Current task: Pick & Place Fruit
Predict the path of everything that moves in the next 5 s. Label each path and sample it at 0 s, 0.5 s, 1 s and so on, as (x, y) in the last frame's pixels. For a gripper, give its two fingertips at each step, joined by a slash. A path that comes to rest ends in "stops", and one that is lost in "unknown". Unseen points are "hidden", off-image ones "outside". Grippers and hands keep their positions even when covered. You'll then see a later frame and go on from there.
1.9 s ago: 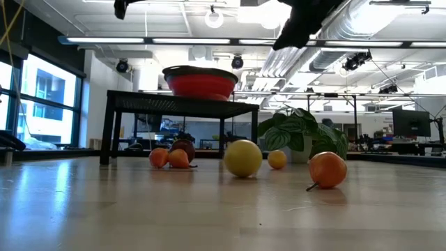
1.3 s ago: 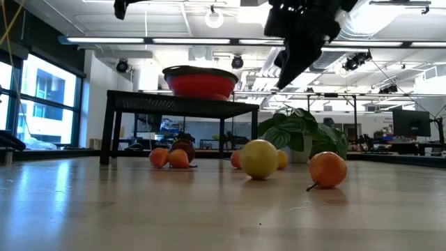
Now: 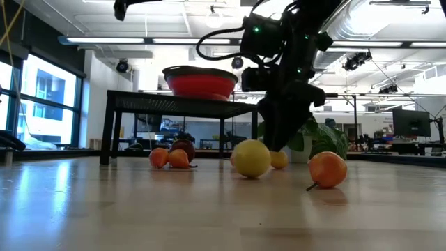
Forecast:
small yellow-orange pear: (278, 160) (278, 160) (278, 160) (281, 160) (281, 160) (273, 146) (243, 86) (227, 35) (219, 26) (215, 50) hidden
yellow lemon: (252, 158) (240, 158) (238, 158) (247, 158) (253, 159) (250, 158) (241, 158) (238, 158) (242, 158) stops
robot's right gripper: (275, 149)/(268, 148) (280, 162)/(270, 159) (280, 162)/(271, 159) (280, 162)/(274, 161) (278, 161)/(273, 160) (273, 154)/(269, 153) (241, 87)/(239, 89) (223, 32)/(224, 35) (216, 22)/(218, 25) (211, 45)/(214, 47) (205, 71)/(207, 72)

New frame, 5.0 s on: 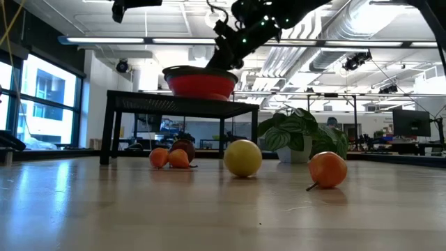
robot's left gripper: (164, 2)/(164, 2) (164, 3)/(164, 3) (164, 3)/(164, 3) (164, 3)/(164, 3) (164, 3)/(164, 3) (164, 2)/(164, 2) (161, 11)/(161, 11) (176, 16)/(176, 15) (203, 25)/(203, 25) (214, 7)/(214, 7) (223, 12)/(223, 12)
robot's right gripper: (205, 71)/(207, 72) (205, 75)/(208, 75) (203, 73)/(208, 74) (215, 39)/(219, 41) (237, 45)/(238, 47) (241, 35)/(241, 35) (251, 37)/(251, 37) (278, 26)/(278, 26) (301, 40)/(301, 40) (304, 39)/(304, 39) (307, 40)/(307, 40)

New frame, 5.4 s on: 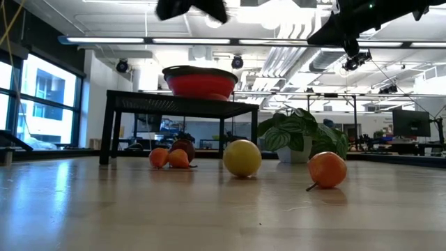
robot's left gripper: (226, 20)/(226, 20) (210, 43)/(219, 32) (210, 55)/(240, 27) (230, 102)/(265, 78) (237, 135)/(275, 114) (228, 142)/(265, 125) (228, 151)/(264, 137) (232, 166)/(270, 154) (229, 168)/(267, 157) (234, 167)/(263, 158) (235, 166)/(261, 158)

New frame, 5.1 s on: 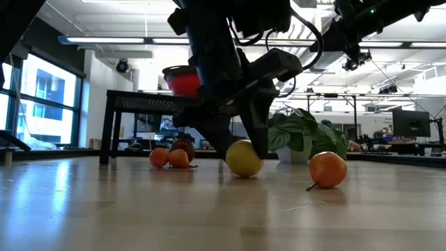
yellow lemon: (245, 158) (244, 98) (243, 38) (231, 25) (213, 43) (195, 61) (189, 73) hidden hidden hidden hidden
robot's left gripper: (235, 166)/(261, 158) (234, 146)/(258, 136) (237, 53)/(256, 40) (223, 25)/(239, 17) (203, 48)/(217, 46) (188, 61)/(201, 61) (181, 74)/(195, 77) (182, 74)/(195, 76) (182, 74)/(196, 76) (185, 74)/(200, 76) (190, 75)/(205, 75)

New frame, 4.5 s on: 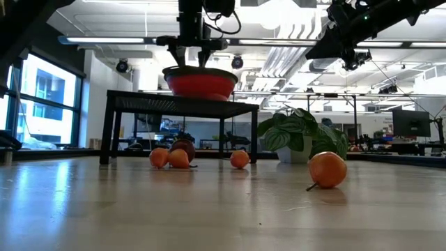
robot's left gripper: (185, 74)/(200, 76) (190, 75)/(205, 75) (203, 56)/(218, 51) (217, 42)/(233, 34) (225, 32)/(244, 21) (238, 51)/(260, 41) (244, 81)/(271, 73) (243, 98)/(271, 92) (236, 92)/(266, 86) (212, 92)/(225, 90) (223, 71)/(224, 70)

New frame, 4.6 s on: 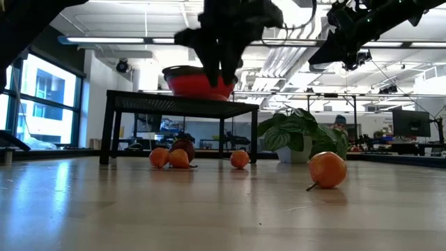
robot's left gripper: (212, 87)/(224, 86) (225, 71)/(226, 71) (248, 71)/(248, 71) (223, 72)/(223, 72) (243, 67)/(243, 67) (269, 66)/(269, 66) (256, 73)/(260, 71) (244, 91)/(266, 85) (243, 100)/(270, 93) (237, 118)/(266, 115) (229, 133)/(256, 134)
robot's right gripper: (309, 62)/(309, 62) (309, 63)/(309, 63) (309, 63)/(309, 63) (309, 62)/(309, 62) (309, 62)/(309, 62) (314, 70)/(314, 70) stops

